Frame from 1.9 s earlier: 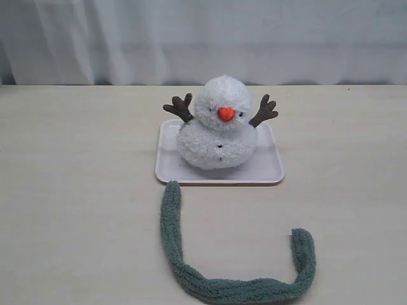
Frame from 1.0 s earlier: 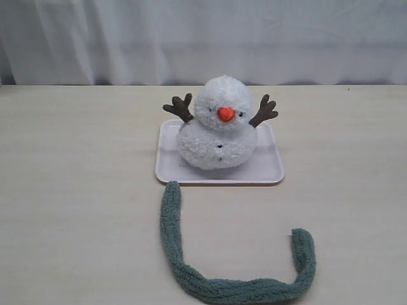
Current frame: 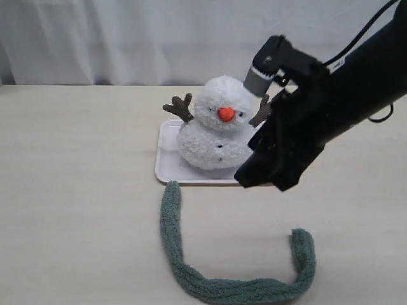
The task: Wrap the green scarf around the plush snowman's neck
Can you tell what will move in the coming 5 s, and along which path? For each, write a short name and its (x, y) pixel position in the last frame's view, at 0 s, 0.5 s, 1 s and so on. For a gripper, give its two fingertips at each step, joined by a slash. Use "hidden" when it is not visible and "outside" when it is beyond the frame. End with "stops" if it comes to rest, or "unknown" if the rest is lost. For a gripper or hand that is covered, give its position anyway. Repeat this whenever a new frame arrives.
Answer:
green scarf: (229, 264) (229, 264) (229, 264) (234, 255) (221, 192) (200, 103) (205, 98) (211, 98) (198, 78) (198, 79) (215, 103)
robot's right gripper: (238, 176)/(252, 146) (213, 298)/(225, 243) outside/(219, 262) (208, 286)/(209, 279) (200, 199)/(200, 196) (178, 69)/(179, 65) (188, 59)/(188, 55) (210, 59)/(209, 56) (203, 50)/(202, 47) (212, 48)/(211, 45) (213, 55)/(213, 52)

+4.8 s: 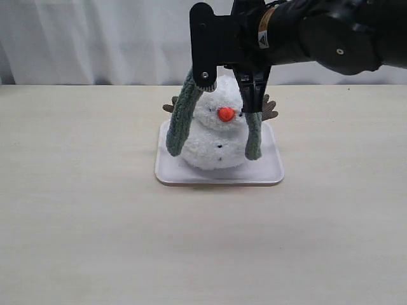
green scarf: (214, 102) (215, 105) (217, 108) (218, 110) (219, 108) (220, 105) stops
robot's right gripper: (216, 54)/(216, 51) (219, 63)/(218, 60) (226, 56)/(225, 53) (218, 65)/(218, 62) (232, 67)/(233, 64) (234, 74)/(237, 70) (232, 78)/(240, 73) (231, 66)/(239, 64) (220, 76)/(245, 70) (222, 84)/(251, 74) (223, 64)/(251, 53)

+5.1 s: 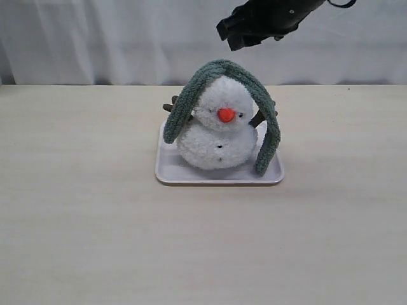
green scarf: (223, 105) (223, 105) (223, 105) (223, 105) (223, 105) (223, 105) (223, 105) (223, 105) (222, 105) (221, 105) (214, 103)
robot's left gripper: outside outside outside outside (9, 68)/(9, 68) (106, 65)/(109, 67) (155, 78)/(173, 106) (178, 92)/(193, 124) (182, 82)/(199, 115) (183, 102)/(185, 106) (173, 76)/(174, 76)
robot's right gripper: (228, 48)/(253, 39) (262, 25)/(291, 16) (283, 65)/(312, 61) (322, 77)/(327, 77) (311, 99)/(313, 98) (274, 77)/(276, 77) (260, 87)/(276, 81) (233, 69)/(235, 68) (223, 79)/(225, 79) (218, 85)/(220, 84) (214, 88)/(216, 87)

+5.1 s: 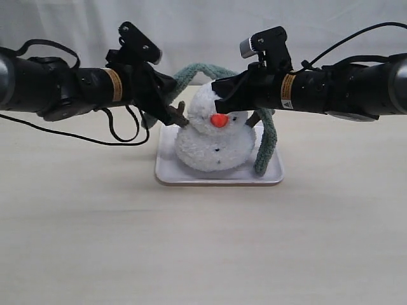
green scarf: (212, 103) (211, 109) (213, 114) (215, 116) (218, 116) (226, 118) (222, 119) stops
robot's left gripper: (175, 85)/(175, 85) (182, 94)/(182, 94) (184, 114)/(184, 115) (198, 125)/(198, 125) (195, 108)/(195, 108) (205, 127)/(205, 127) (187, 122)/(188, 122) (184, 121)/(209, 133) (166, 85)/(189, 105) (198, 71)/(198, 71) (195, 52)/(195, 52)

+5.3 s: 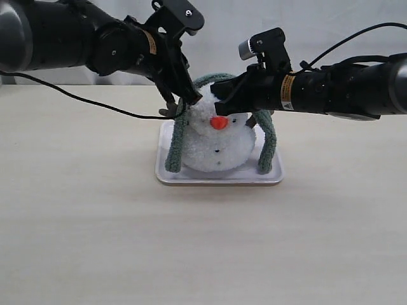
robot's left gripper: (186, 68)/(186, 68) (200, 76)/(200, 76) (211, 84)/(211, 84) (210, 82)/(210, 82) (205, 82)/(205, 82) (202, 101)/(202, 101) (203, 103)/(203, 103) (207, 85)/(207, 85) (191, 103)/(191, 103) (202, 104)/(202, 104) (204, 94)/(204, 94)
robot's right gripper: (212, 92)/(213, 91) (212, 93)/(213, 92) (212, 93)/(213, 92) (211, 93)/(213, 92) (211, 93)/(213, 93) (211, 91)/(213, 90) (239, 83)/(259, 73) (255, 106)/(273, 96) (261, 108)/(283, 96) (252, 51)/(261, 48) (259, 16)/(276, 14)

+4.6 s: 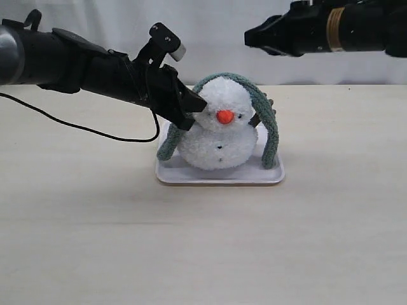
robot's left gripper: (206, 105)/(206, 105) (208, 96)/(208, 96) (222, 79)/(222, 79) (223, 88)/(223, 88) stops
robot's right gripper: (244, 38)/(252, 36) (256, 24)/(273, 21) (263, 59)/(284, 52) (248, 57)/(264, 50) (243, 86)/(254, 79) (243, 89)/(245, 87) (241, 75)/(242, 74) (235, 89)/(237, 88) (232, 96)/(246, 93) (234, 73)/(257, 68) (260, 131)/(279, 114)

